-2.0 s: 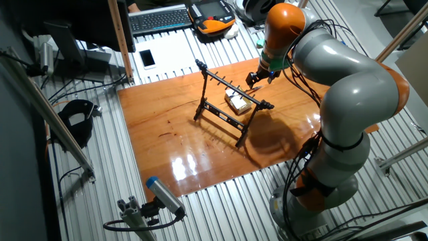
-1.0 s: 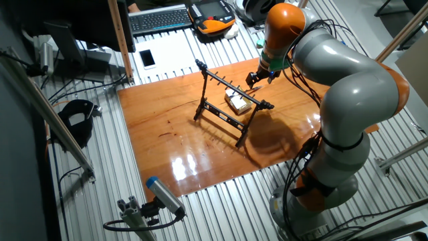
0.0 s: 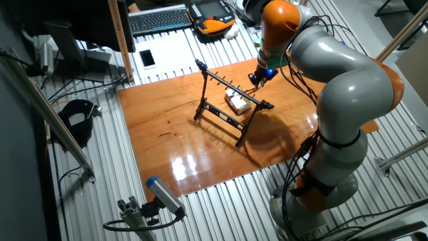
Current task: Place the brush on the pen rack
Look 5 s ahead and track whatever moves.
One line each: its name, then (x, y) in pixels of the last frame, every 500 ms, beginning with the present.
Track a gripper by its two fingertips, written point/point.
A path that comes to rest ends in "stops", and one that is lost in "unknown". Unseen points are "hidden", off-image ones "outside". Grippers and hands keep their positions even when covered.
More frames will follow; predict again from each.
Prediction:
gripper: (254, 87)/(261, 85) (257, 86)/(257, 86) (256, 85)/(256, 85) (252, 86)/(252, 86) (249, 87)/(249, 87) stops

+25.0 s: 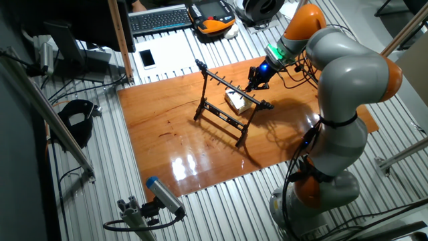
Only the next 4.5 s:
calligraphy brush: (245, 90) (245, 90) (246, 90) (246, 87) (245, 84) stops
gripper: (246, 90)/(247, 91) (246, 90)/(247, 91) (247, 89)/(247, 91) (247, 87)/(248, 89) (247, 85)/(248, 86) (246, 82)/(247, 83) (250, 81)/(251, 82) stops

